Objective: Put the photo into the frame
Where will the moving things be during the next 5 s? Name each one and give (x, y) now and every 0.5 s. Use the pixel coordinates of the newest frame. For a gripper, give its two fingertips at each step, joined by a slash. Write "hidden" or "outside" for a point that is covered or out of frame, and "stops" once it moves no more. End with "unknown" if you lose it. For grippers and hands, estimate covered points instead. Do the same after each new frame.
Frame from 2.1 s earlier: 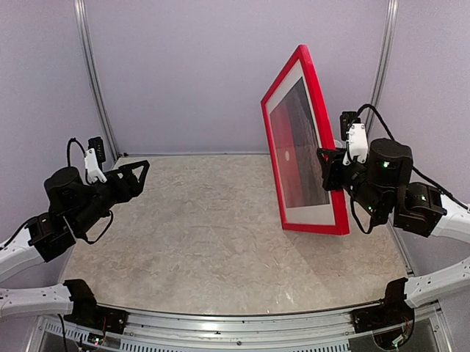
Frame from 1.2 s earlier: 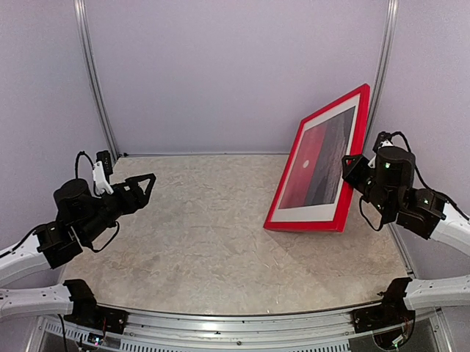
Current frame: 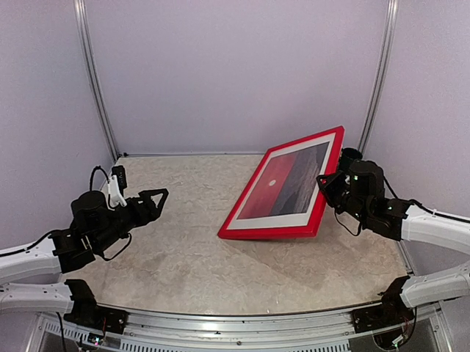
red picture frame with sunset photo: (285, 183) (275, 189) (268, 191) (263, 194) (263, 201) (261, 204) (257, 207) (248, 209) (242, 208) stops
robot's left gripper: (149, 198)/(166, 191) (156, 208)/(173, 202) (158, 211)/(177, 205) (160, 212)/(178, 206) (160, 212)/(178, 206) (159, 213)/(177, 207) (159, 213)/(177, 207) (159, 213)/(177, 207) (156, 216)/(177, 207) (159, 229)/(182, 220) (166, 236)/(191, 225)
robot's right gripper: (319, 177)/(321, 182) (309, 184)/(312, 189) (302, 187)/(304, 192) (297, 192)/(301, 198) (295, 208)/(302, 216) (293, 216)/(302, 227) (289, 220)/(300, 233) (269, 230)/(282, 242) (263, 214)/(285, 226) (292, 171)/(314, 180) (298, 176)/(320, 179)

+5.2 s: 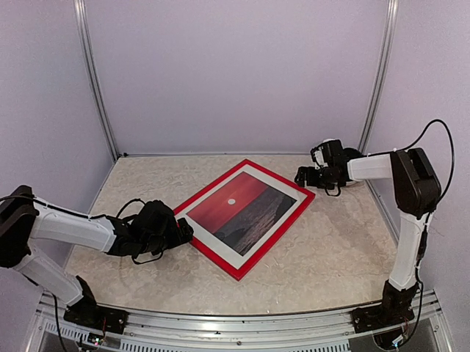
robot's left gripper: (167, 240)/(192, 230) (170, 238)/(194, 226) (173, 232)/(197, 220) (172, 223)/(195, 212) (174, 210)/(197, 200) (182, 199)/(205, 191) (184, 197)/(206, 188) (179, 197)/(202, 188) (145, 184)/(170, 175) (108, 196)/(132, 191) (88, 198)/(114, 191)
robot's right gripper: (296, 180)/(318, 182) (290, 187)/(310, 189) (290, 192)/(308, 195) (291, 207)/(311, 208) (291, 222)/(312, 221) (292, 232)/(314, 231) (290, 240)/(312, 239) (299, 236)/(323, 234) (320, 199)/(347, 193) (347, 183)/(374, 180) (353, 189)/(378, 187)

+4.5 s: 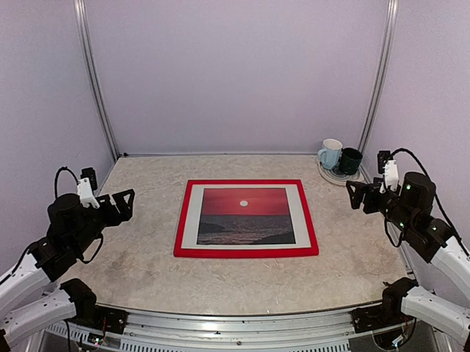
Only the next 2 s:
robot's left gripper: (108, 196)/(132, 191) (88, 198)/(114, 191) (81, 202)/(106, 192) stops
robot's right gripper: (347, 183)/(374, 180) (353, 189)/(378, 187) (355, 191)/(380, 189) (359, 189)/(386, 189) (363, 187)/(390, 188)

